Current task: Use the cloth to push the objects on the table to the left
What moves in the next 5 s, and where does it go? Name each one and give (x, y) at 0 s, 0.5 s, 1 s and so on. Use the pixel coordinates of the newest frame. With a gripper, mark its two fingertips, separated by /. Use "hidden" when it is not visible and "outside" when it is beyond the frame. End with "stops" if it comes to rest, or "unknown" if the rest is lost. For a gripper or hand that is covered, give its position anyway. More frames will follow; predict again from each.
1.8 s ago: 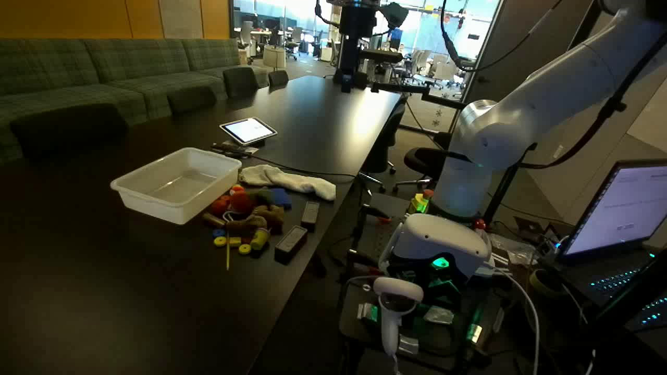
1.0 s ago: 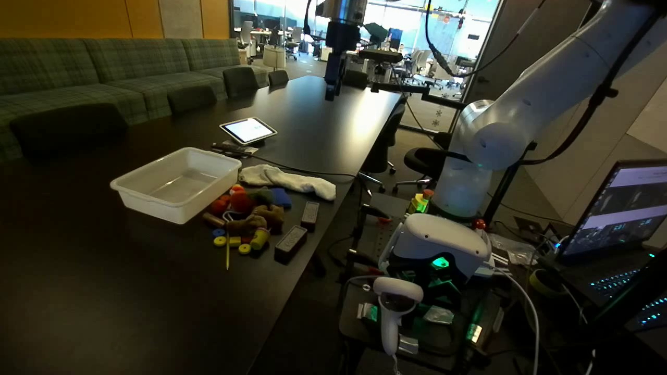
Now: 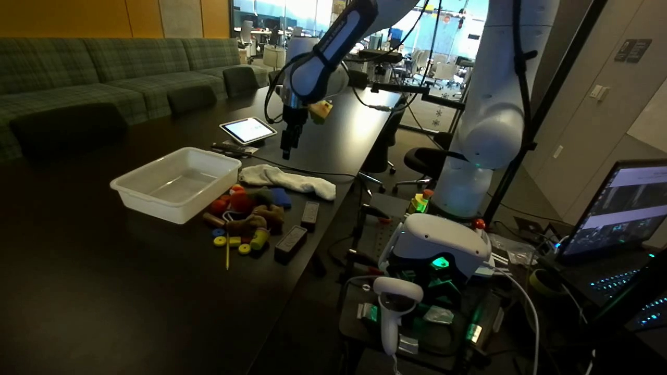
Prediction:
white cloth: (289, 181) (289, 181) (289, 181) (289, 181) (289, 181) (289, 181) (292, 178) (302, 169) (318, 162) (335, 156) (342, 176)
gripper: (294, 147)/(286, 158) (298, 165)/(290, 176) (300, 174)/(291, 185) (301, 180)/(292, 190) (300, 181)/(291, 191) (301, 184)/(296, 189) (303, 178)/(300, 180) (313, 150)/(310, 152) (329, 128)/(325, 130) (342, 136)/(339, 139) (347, 157)/(346, 160)

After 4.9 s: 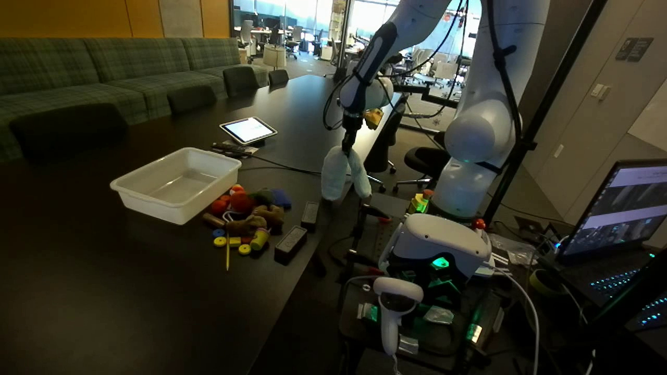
white cloth: (343, 174) (339, 190) (335, 207) (330, 221) (312, 252) (283, 289) (254, 315) (256, 262) (264, 212) (290, 167) (298, 164)
dark whiteboard eraser: (291, 244) (291, 244) (289, 247) (275, 264) (245, 287) (221, 301) (203, 311) (201, 315) stops
dark whiteboard eraser: (310, 216) (310, 216) (306, 222) (296, 238) (272, 256) (242, 272) (215, 285) stops
gripper: (348, 154)/(346, 157) (339, 177)/(339, 180) (331, 196)/(333, 199) (326, 217)/(329, 220) (306, 240)/(307, 245) (273, 276)/(273, 283) (240, 304)/(240, 313) (241, 249)/(241, 255) (270, 181)/(269, 184) (300, 136)/(297, 138) (302, 146)/(299, 149)

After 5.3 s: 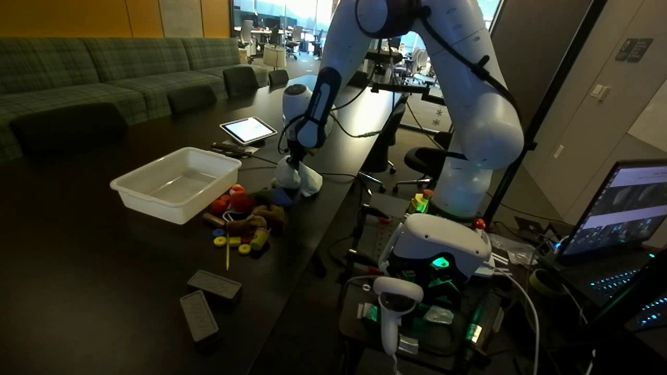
white cloth: (297, 176) (295, 187) (296, 194) (283, 204) (264, 232) (248, 273) (234, 295) (234, 282) (257, 246) (280, 210) (295, 179)
dark whiteboard eraser: (199, 318) (199, 318) (199, 318) (198, 321) (194, 332) (179, 360) (163, 373) stops
dark whiteboard eraser: (215, 286) (215, 286) (215, 286) (211, 290) (202, 304) (181, 330) (170, 348) (166, 352) stops
brown plush animal: (255, 221) (255, 221) (252, 223) (230, 238) (187, 261) (150, 275) (142, 282) stops
blue sponge: (280, 198) (280, 199) (277, 205) (260, 219) (232, 249) (199, 286) (178, 304) (174, 304) (177, 302) stops
yellow Play-Doh tub: (260, 239) (259, 239) (258, 241) (249, 253) (224, 283) (205, 308) (193, 323) stops
red plush radish with green leaves: (248, 200) (248, 200) (246, 202) (229, 210) (210, 222) (198, 233) hidden hidden hidden (200, 233) (200, 233)
yellow ring: (245, 249) (245, 249) (245, 249) (238, 260) (228, 292) (229, 302) (222, 321) stops
yellow ring: (220, 242) (220, 242) (216, 242) (195, 246) (172, 247) (158, 243) stops
blue ring: (219, 232) (219, 232) (217, 233) (199, 238) (182, 240) (171, 238) stops
yellow pencil: (227, 250) (227, 250) (223, 254) (197, 262) (160, 266) (135, 256) stops
yellow block: (235, 242) (234, 242) (231, 244) (203, 257) (156, 273) (127, 262) stops
orange ring: (246, 240) (246, 240) (244, 242) (220, 257) (181, 282) (141, 312) (121, 324) (114, 327) stops
gripper: (299, 165)/(296, 169) (292, 187)/(289, 192) (289, 199)/(287, 204) (275, 209)/(273, 214) (252, 238)/(250, 245) (234, 285)/(231, 294) (210, 310)/(207, 321) (206, 278)/(202, 288) (243, 227)/(240, 233) (286, 183)/(283, 187) (294, 159)/(291, 163)

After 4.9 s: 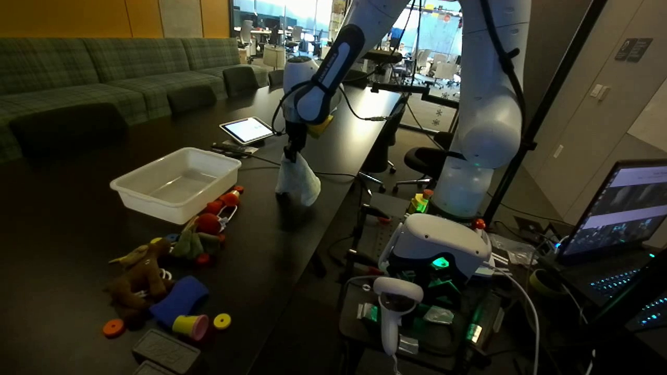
white cloth: (297, 179) (281, 181) (271, 183) (268, 185) (265, 188) (256, 196) (245, 212) (231, 238) (214, 273) (203, 291) (215, 274)
dark whiteboard eraser: (166, 352) (166, 352) (166, 352) (166, 352) (166, 352) (166, 352) (166, 352) (162, 357) (151, 369) stops
brown plush animal: (139, 281) (139, 281) (139, 281) (139, 281) (139, 281) (139, 281) (138, 282) (129, 289) (105, 309) (84, 326) (85, 324)
blue sponge: (179, 300) (179, 300) (179, 300) (179, 300) (179, 300) (179, 300) (179, 301) (162, 318) (118, 358) (92, 373) (92, 373)
yellow Play-Doh tub: (191, 326) (191, 326) (191, 326) (191, 326) (191, 326) (191, 326) (191, 326) (190, 329) (188, 339) (188, 346) (188, 348)
red plush radish with green leaves: (200, 233) (200, 233) (200, 233) (200, 233) (200, 233) (199, 235) (196, 244) (182, 269) (151, 308) (125, 335) (127, 335)
orange ring: (114, 327) (114, 327) (114, 327) (114, 327) (114, 327) (114, 327) (114, 327) (101, 335) (64, 357) (29, 371) (29, 371)
gripper: (296, 160)/(293, 163) (273, 164)/(269, 168) (254, 168)/(249, 172) (251, 182)/(246, 186) (248, 185)/(244, 189) (235, 196)/(230, 200) (219, 216)/(214, 220) (202, 243)/(195, 248) (181, 280)/(172, 286) (163, 297)/(151, 305) (201, 257)/(192, 263)

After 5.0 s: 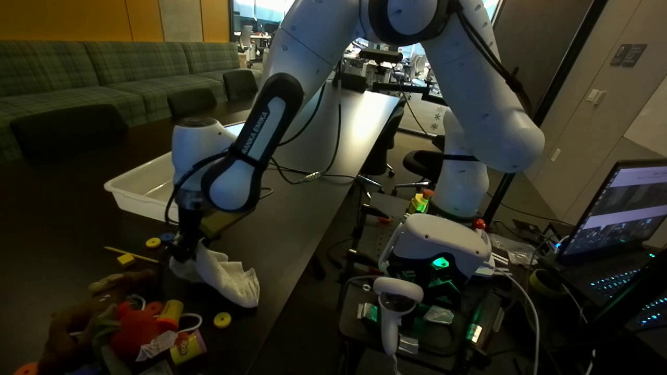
white cloth: (215, 274) (251, 234) (268, 204) (260, 205) (247, 210) (233, 215) (216, 226) (197, 241) (178, 255) (156, 234) (133, 187)
yellow pencil: (131, 255) (131, 255) (131, 255) (131, 255) (131, 255) (131, 255) (128, 257) (120, 260) (113, 263) stops
yellow block: (126, 260) (126, 260) (126, 260) (126, 260) (126, 260) (126, 260) (121, 262) (112, 266) (103, 269) stops
gripper: (201, 257)/(192, 263) (266, 215)/(260, 219) (277, 186)/(272, 189) (252, 189)/(246, 193) (228, 201)/(222, 205) (211, 209)/(204, 214) (201, 212)/(193, 216) (178, 227)/(170, 232) (149, 248)/(140, 255) (115, 248)/(103, 255) (92, 169)/(78, 173)

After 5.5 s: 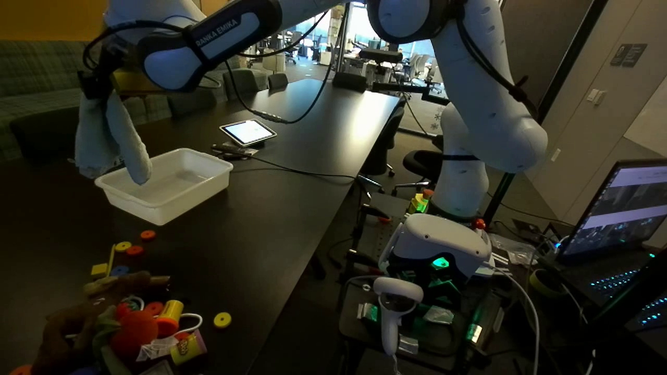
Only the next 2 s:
white cloth: (108, 138) (142, 134) (163, 161) (171, 182) (171, 182)
gripper: (116, 103)/(103, 104) (149, 97)/(139, 98) (173, 109)/(158, 112) (179, 92)/(152, 97) (187, 90)/(162, 94)

